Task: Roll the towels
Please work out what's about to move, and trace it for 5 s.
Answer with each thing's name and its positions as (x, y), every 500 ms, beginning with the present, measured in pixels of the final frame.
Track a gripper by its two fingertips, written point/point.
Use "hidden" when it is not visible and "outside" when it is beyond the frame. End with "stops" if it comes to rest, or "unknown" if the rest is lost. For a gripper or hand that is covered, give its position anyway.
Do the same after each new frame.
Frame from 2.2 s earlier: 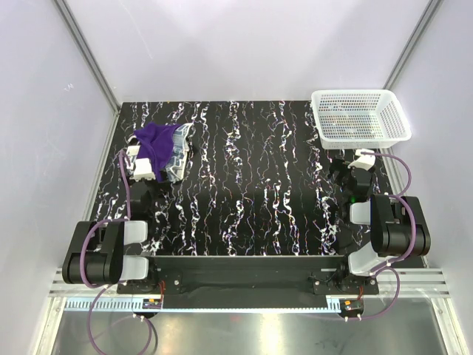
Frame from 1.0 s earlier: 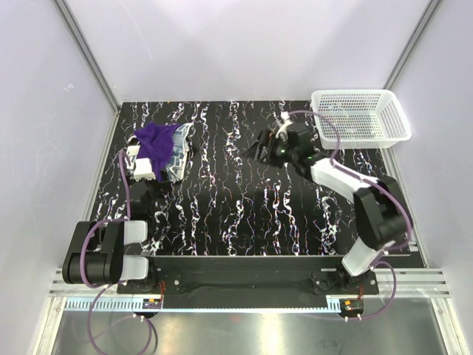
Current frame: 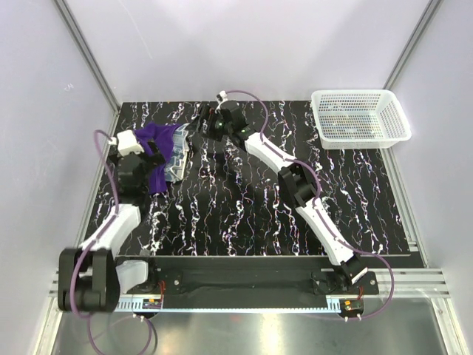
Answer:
blue and white patterned towel: (176, 152) (176, 152) (183, 143) (203, 130) (254, 133) (265, 188) (267, 202) (259, 208) (251, 220) stops
purple towel: (155, 153) (155, 153) (164, 149) (185, 143) (225, 138) (238, 128) (222, 128) (139, 149) (129, 149) stops
robot's left gripper: (132, 155)/(156, 147) (137, 162)/(159, 152) (141, 170)/(164, 161) (144, 172)/(165, 159) (190, 172)/(212, 166) (211, 153)/(232, 149) (192, 144)/(192, 144) (123, 144)/(139, 127) (128, 149)/(147, 133) (203, 159)/(225, 157) (237, 171)/(257, 181)
robot's right gripper: (187, 130)/(202, 136) (181, 141)/(194, 145) (181, 144)/(181, 144) (194, 76)/(194, 76) (242, 126)/(242, 126) (282, 149)/(282, 149) (283, 165)/(283, 165) (259, 169)/(259, 169) (214, 218)/(236, 209) (252, 194)/(278, 191) (287, 202)/(313, 206)

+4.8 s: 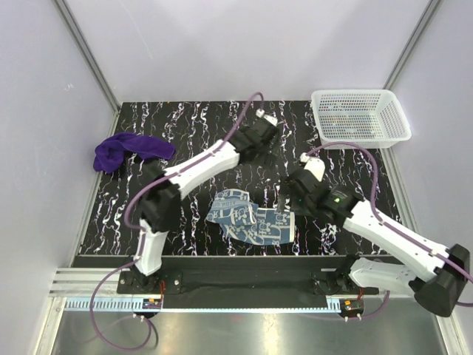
blue and white patterned towel: (251, 220) (251, 220) (251, 220) (251, 221) (251, 221) (250, 221) (250, 221) (250, 221) (250, 221) (249, 221) (244, 203)
robot's left gripper: (244, 157)/(266, 165) (224, 184)/(243, 195) (231, 183)/(250, 194) (236, 194)/(243, 198) (235, 186)/(235, 186) (218, 181)/(218, 181) (213, 182)/(213, 182) (213, 182)/(213, 182) (212, 184)/(212, 184) (211, 185)/(211, 185) (195, 167)/(195, 167)
robot's right gripper: (281, 203)/(307, 205) (293, 203)/(320, 208) (290, 210)/(315, 215) (288, 210)/(314, 215) (287, 204)/(304, 208) (282, 211)/(293, 215) (285, 216)/(296, 220) (288, 216)/(294, 218) (287, 216)/(295, 219) (290, 218)/(290, 218) (293, 190)/(293, 190)

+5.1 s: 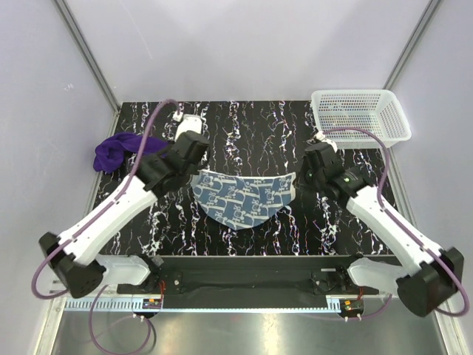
blue and white patterned towel: (242, 197) (244, 191) (246, 188) (250, 176) (254, 158) (249, 177) (250, 196) (251, 190) stops
robot's left gripper: (185, 160)/(185, 160) (154, 161)/(154, 161) (174, 160)/(174, 160) (195, 138)/(195, 138) (180, 144)/(180, 144) (163, 164)/(163, 164) (186, 156)/(191, 156) (169, 155)/(193, 154) (171, 198)/(192, 188) (170, 199)/(186, 188) (178, 219)/(190, 209)
robot's right gripper: (295, 183)/(295, 183) (323, 180)/(323, 180) (308, 169)/(308, 169) (299, 145)/(299, 145) (309, 138)/(309, 138) (334, 163)/(334, 163) (313, 168)/(313, 168) (300, 142)/(321, 148) (311, 175)/(333, 186) (311, 187)/(330, 201) (308, 192)/(327, 205)

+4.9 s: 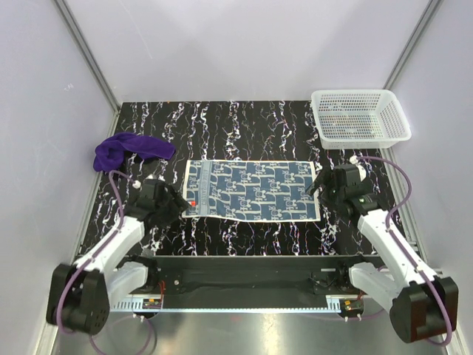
robot's left gripper: (177, 217)/(189, 206) (183, 218)/(191, 211) (186, 215)/(186, 215) (181, 213)/(181, 213) (177, 213)/(177, 213) (176, 213)/(176, 213) (176, 213)/(176, 213) (175, 211)/(175, 211) (174, 213)/(174, 213) (175, 216)/(175, 216) (176, 203)/(176, 203)
robot's right gripper: (308, 191)/(328, 204) (307, 193)/(327, 206) (308, 193)/(328, 206) (307, 197)/(326, 210) (307, 213)/(322, 226) (309, 217)/(318, 226) (312, 218)/(313, 219) (314, 219)/(314, 219) (317, 219)/(317, 219) (321, 220)/(321, 220) (320, 204)/(320, 204)

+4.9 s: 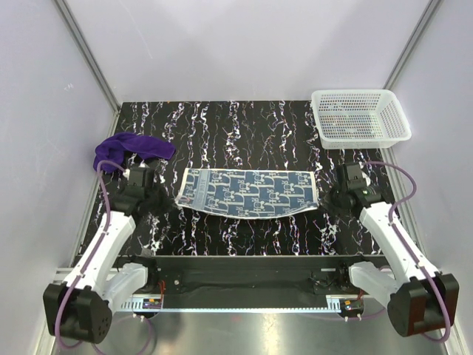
blue and white patterned towel: (248, 192) (248, 188) (249, 184) (249, 178) (249, 176) stops
robot's left gripper: (175, 205)/(175, 205) (180, 186)/(180, 186) (184, 178)/(184, 178) (184, 167)/(184, 167) (187, 160)/(187, 160) (178, 151)/(196, 143) (171, 162)/(189, 154) (181, 162)/(196, 156) (184, 161)/(198, 155) stops
robot's right gripper: (320, 207)/(320, 207) (317, 186)/(317, 186) (315, 174)/(315, 174) (316, 172)/(316, 172) (310, 169)/(321, 175) (311, 169)/(327, 179) (307, 185)/(322, 194) (305, 174)/(316, 181) stops

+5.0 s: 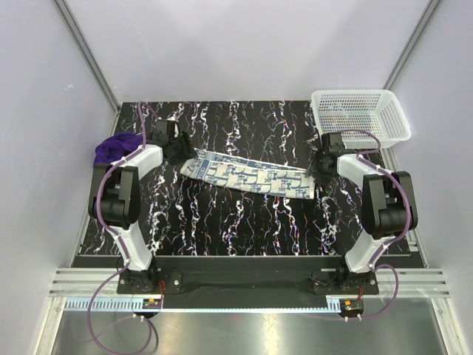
blue and white patterned towel: (248, 175) (248, 175) (248, 175) (248, 175) (248, 175) (248, 174) (251, 165) (249, 170) stops
robot's left gripper: (185, 160)/(196, 156) (191, 159)/(192, 158) (186, 161)/(193, 158) (181, 160)/(192, 156) (188, 160)/(188, 160) (188, 153)/(188, 153) (187, 139)/(187, 139) (191, 148)/(191, 148) (184, 146)/(198, 143) (170, 147)/(188, 141) (188, 167)/(206, 163)
robot's right gripper: (307, 176)/(315, 180) (309, 178)/(309, 178) (310, 176)/(310, 176) (310, 174)/(310, 174) (310, 175)/(310, 175) (312, 173)/(312, 173) (317, 171)/(317, 171) (317, 177)/(317, 177) (310, 180)/(324, 187) (309, 187)/(323, 195) (310, 195)/(311, 197)

